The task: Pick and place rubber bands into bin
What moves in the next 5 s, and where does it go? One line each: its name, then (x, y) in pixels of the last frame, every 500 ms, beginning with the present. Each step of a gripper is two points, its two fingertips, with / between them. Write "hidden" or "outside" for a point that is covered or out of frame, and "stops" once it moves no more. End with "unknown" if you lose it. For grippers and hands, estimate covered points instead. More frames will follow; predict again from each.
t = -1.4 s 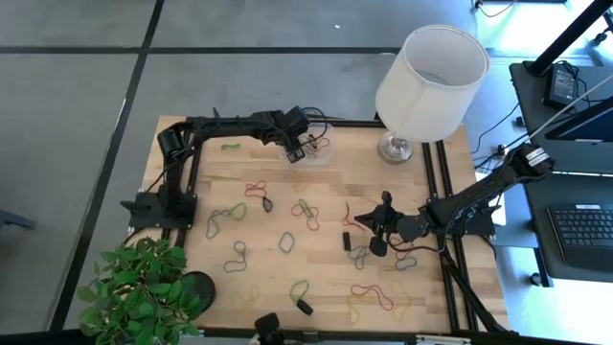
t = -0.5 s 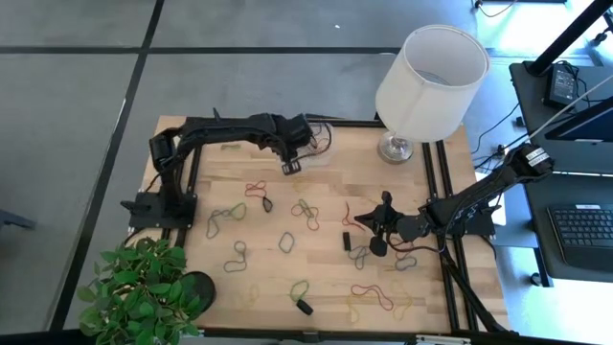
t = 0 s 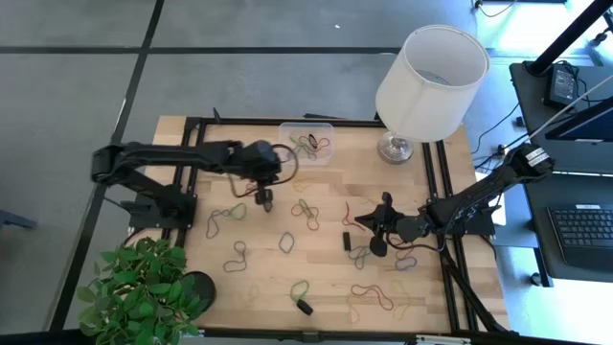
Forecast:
gray rubber band: (359, 256) (359, 256) (359, 256) hidden hidden hidden (332, 202) hidden hidden hidden hidden
robot's left gripper: (277, 180)/(277, 180) (258, 193)/(258, 193) (261, 198)/(261, 198) (262, 196)/(262, 196) stops
robot's right gripper: (355, 221)/(355, 220) (366, 236)/(366, 236) (372, 255)/(372, 251) (365, 257)/(365, 246) (362, 255)/(362, 255) (361, 229)/(361, 229) (326, 167)/(326, 167) (313, 139)/(313, 139) (319, 147)/(321, 143) (320, 155)/(322, 150) (320, 152)/(323, 147)

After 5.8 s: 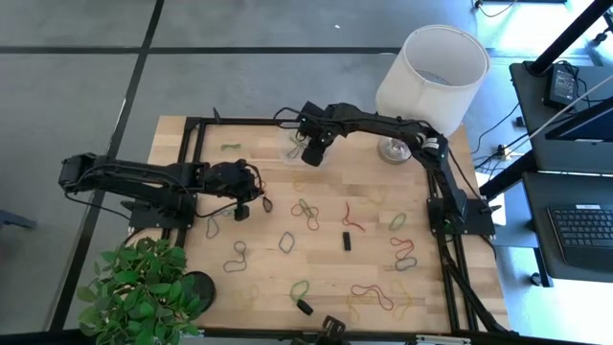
red rubber band: (256, 189) (256, 189) (256, 189) (256, 189) (256, 189) (256, 189) hidden hidden hidden (317, 147) (313, 149)
robot's left gripper: (264, 193)/(264, 193) (264, 193)/(264, 193) (264, 197)/(264, 197) (266, 190)/(266, 191) (263, 181)/(264, 183) (255, 178)/(258, 186) (255, 186)/(256, 187) (261, 177)/(261, 177) (288, 136)/(288, 136) (301, 127)/(301, 127) (297, 149)/(297, 150)
robot's right gripper: (313, 149)/(316, 145) (317, 153)/(318, 151) (326, 194)/(326, 194) (345, 243)/(345, 242) stops

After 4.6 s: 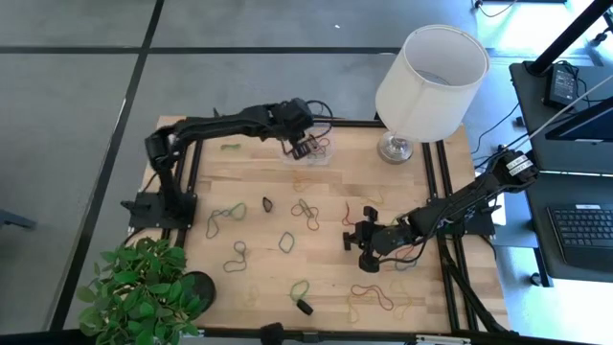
robot's left gripper: (302, 133)/(302, 133) (296, 148)/(297, 151) (299, 147)/(302, 153) (302, 191)/(302, 191) (282, 210)/(282, 210) (276, 218)/(276, 218) (275, 218)/(275, 218) (276, 217)/(276, 218) (276, 217)/(276, 218) (276, 215)/(276, 215) (277, 206)/(277, 206)
robot's right gripper: (346, 241)/(346, 240) (346, 241)/(346, 240) (347, 241)/(347, 240) (349, 241)/(349, 240) (350, 240)/(350, 239) (351, 245)/(351, 245) (395, 239)/(395, 239) (390, 230)/(393, 227) (388, 231)/(390, 230) (376, 223)/(376, 223) (337, 184)/(337, 184)

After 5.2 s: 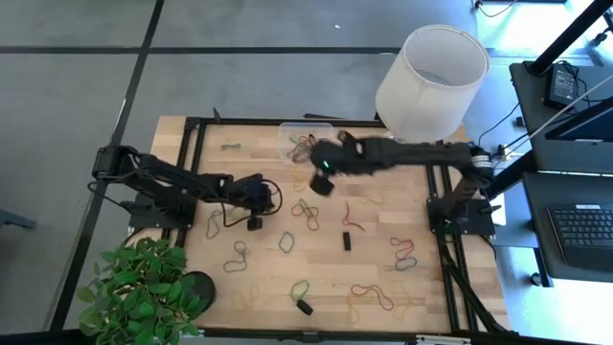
robot's left gripper: (274, 208)/(274, 208) (272, 213)/(272, 213) (273, 214)/(273, 214) (273, 212)/(273, 212) (273, 211)/(273, 211) (273, 208)/(273, 214) (270, 209)/(270, 213) (290, 188)/(290, 188) (307, 143)/(307, 143) (302, 144)/(304, 149) (297, 146)/(299, 150)
robot's right gripper: (320, 160)/(320, 160) (305, 133)/(305, 132) (305, 141)/(308, 136) (322, 161)/(325, 156) (352, 210)/(355, 205) (354, 226)/(356, 221) (350, 231)/(352, 226) stops

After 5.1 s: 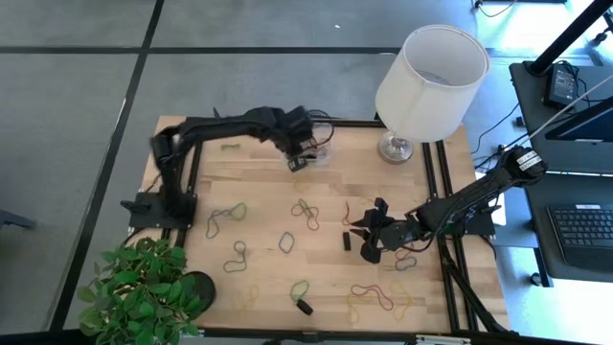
robot's left gripper: (297, 150)/(298, 153) (281, 178)/(281, 178) (260, 196)/(260, 196) (253, 199)/(253, 199) stops
robot's right gripper: (351, 231)/(352, 226) (351, 231)/(352, 226) (351, 231)/(352, 225) (361, 197)/(365, 193) (381, 198)/(390, 193) (379, 199)/(388, 194) (375, 202)/(375, 202) (332, 174)/(332, 174) (306, 134)/(306, 134) (311, 142)/(314, 139) (313, 153)/(317, 147)

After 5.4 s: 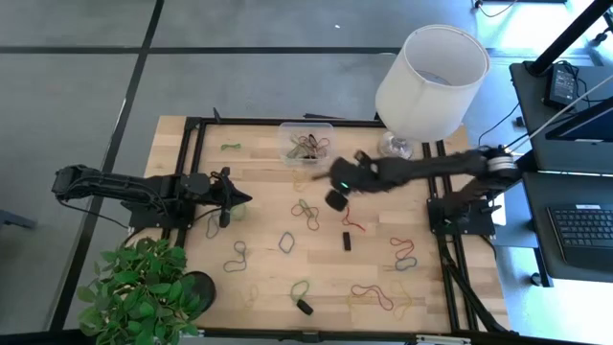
robot's left gripper: (252, 199)/(252, 199) (252, 198)/(252, 199) (253, 198)/(253, 199) (252, 198)/(252, 198) (252, 193)/(252, 193) (252, 192)/(252, 193) (252, 194)/(252, 195) (251, 191)/(251, 192) (253, 190)/(253, 190) (254, 195)/(254, 195) (266, 212)/(266, 213)
robot's right gripper: (334, 181)/(338, 176) (348, 219)/(350, 214) (351, 225)/(353, 220) stops

